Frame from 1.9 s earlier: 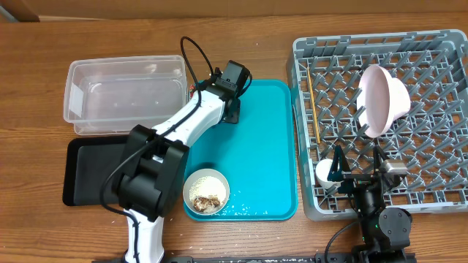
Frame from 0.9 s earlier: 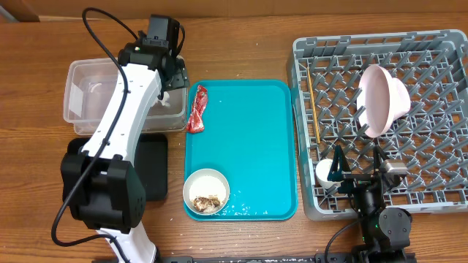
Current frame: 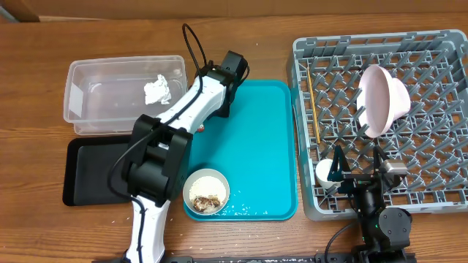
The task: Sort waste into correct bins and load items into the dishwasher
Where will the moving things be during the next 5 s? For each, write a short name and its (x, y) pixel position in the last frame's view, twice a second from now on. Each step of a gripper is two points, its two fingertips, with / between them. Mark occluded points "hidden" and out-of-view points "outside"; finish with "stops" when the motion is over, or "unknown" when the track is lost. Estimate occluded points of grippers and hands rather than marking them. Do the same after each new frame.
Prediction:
red wrapper: (197, 110) (212, 126) (162, 99) (143, 110) (143, 110) (143, 110) (143, 110) (143, 110) hidden (143, 110) (143, 110)
small white bowl: (206, 191) (206, 191) (206, 191) (206, 191) (206, 191) (206, 191) (207, 183) (201, 168) (164, 151) (139, 152) (132, 148)
brown food scrap: (206, 202) (206, 202) (206, 202) (206, 202) (206, 202) (206, 202) hidden hidden (163, 160) (136, 169) (122, 175)
white rice: (205, 192) (205, 192) (205, 192) (205, 192) (205, 192) (205, 192) hidden hidden hidden (126, 183) (127, 183)
robot's left gripper: (192, 104)/(214, 108) (213, 120)/(213, 120) (154, 80)/(156, 79) (142, 95)/(163, 89) (208, 146)/(230, 147) (223, 192)/(237, 194) (229, 191)/(229, 191) (228, 167)/(229, 167) (178, 143)/(178, 143) (139, 148)/(139, 148) (129, 145)/(129, 145)

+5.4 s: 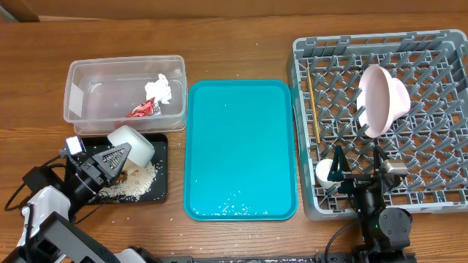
small white bowl: (132, 145) (203, 114) (274, 83) (327, 76) (333, 87) (322, 93) (318, 95) stops
white rice: (129, 181) (125, 178) (121, 175) stops
robot's left gripper: (129, 145)/(129, 145) (167, 152)/(167, 152) (265, 88)/(265, 88) (341, 79)/(341, 79) (332, 83)/(342, 75) (297, 82)/(307, 67) (226, 107)/(261, 101) (118, 163)/(169, 165) (117, 137)/(169, 146) (115, 152)/(160, 153) (123, 156)/(162, 154)

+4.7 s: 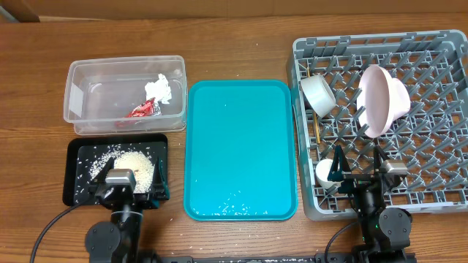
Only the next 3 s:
robot's left gripper: (114, 159)/(157, 159) (125, 156)/(163, 154) stops

